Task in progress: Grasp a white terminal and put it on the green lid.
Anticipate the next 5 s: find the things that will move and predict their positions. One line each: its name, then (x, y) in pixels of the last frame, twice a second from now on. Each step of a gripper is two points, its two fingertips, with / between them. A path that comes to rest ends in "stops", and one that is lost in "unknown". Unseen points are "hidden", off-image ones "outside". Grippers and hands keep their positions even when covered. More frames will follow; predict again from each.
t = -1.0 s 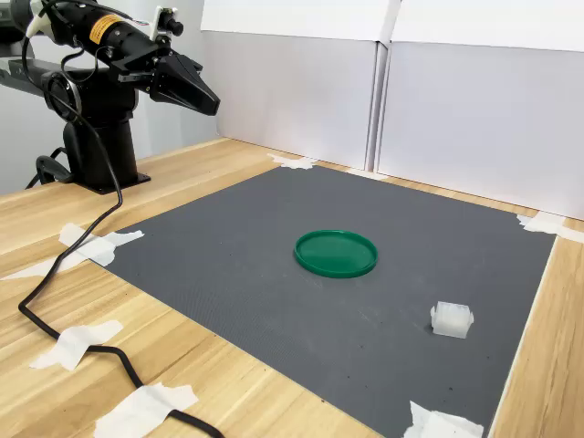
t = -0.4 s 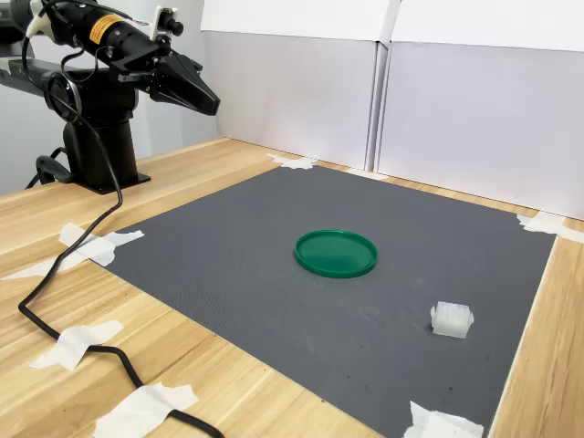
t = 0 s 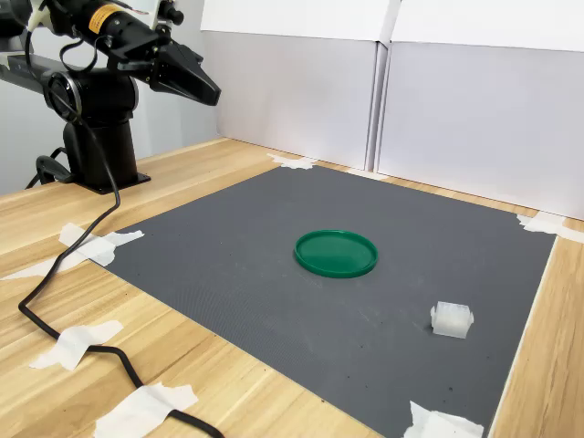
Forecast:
black robot gripper: (216, 99)/(219, 96) (252, 62)/(255, 59) (288, 64)/(291, 61) (336, 82)/(338, 78) (385, 100)/(385, 94) (444, 173)/(431, 154) (466, 251)/(451, 218) (466, 302)/(456, 263) (463, 331)/(456, 289) (461, 346)/(457, 312) (453, 334)/(451, 314)

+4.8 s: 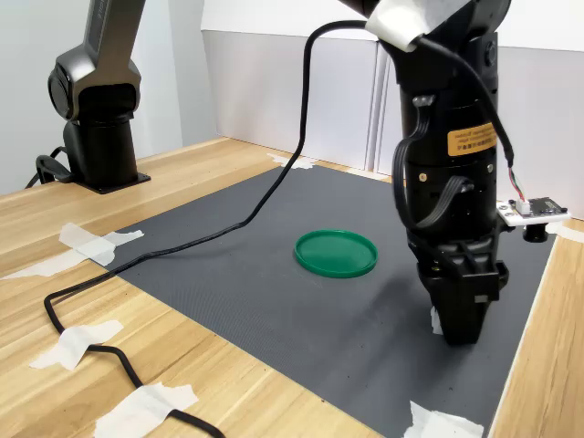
white plastic terminal: (452, 319) (432, 308) (393, 272) (353, 235) (323, 207) (328, 218) (329, 229) (328, 236) stops
black robot gripper: (462, 341)/(459, 319) (439, 322)/(438, 307) (399, 283)/(400, 270) (360, 245)/(361, 234) (330, 216)/(331, 206) (336, 226)/(337, 216) (347, 214)/(343, 203) (356, 199)/(347, 185) outside outside (207, 36)/(211, 32)

